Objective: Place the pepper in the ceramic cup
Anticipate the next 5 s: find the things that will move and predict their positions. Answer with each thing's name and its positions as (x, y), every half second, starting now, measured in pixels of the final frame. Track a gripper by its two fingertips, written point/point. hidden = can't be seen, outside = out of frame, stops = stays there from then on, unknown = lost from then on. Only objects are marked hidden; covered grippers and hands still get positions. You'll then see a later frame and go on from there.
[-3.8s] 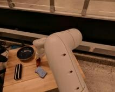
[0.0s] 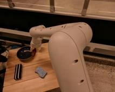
red pepper: (34, 52) (34, 50) (34, 47) (33, 44) (32, 41) (32, 42) (34, 41) (37, 38) (38, 37) (38, 37) (38, 40)
robot's right gripper: (35, 52)/(36, 52) (33, 53)/(36, 53) (35, 47)/(36, 48) (35, 41)/(36, 41) (33, 40)/(34, 40) (34, 41)/(34, 41) (34, 40)/(35, 40) (39, 36)/(40, 36) (37, 35)/(42, 37) (36, 35)/(43, 37) (34, 35)/(44, 38)

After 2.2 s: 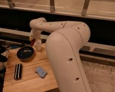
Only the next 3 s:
red pepper: (33, 42) (32, 42) (35, 40) (38, 36) (37, 37) (38, 37) (38, 43)
robot's right gripper: (34, 41)/(34, 41) (33, 41)/(33, 41) (37, 38)/(37, 39) (39, 34)/(40, 35) (35, 35)/(42, 38) (35, 34)/(44, 37) (35, 35)/(43, 38)

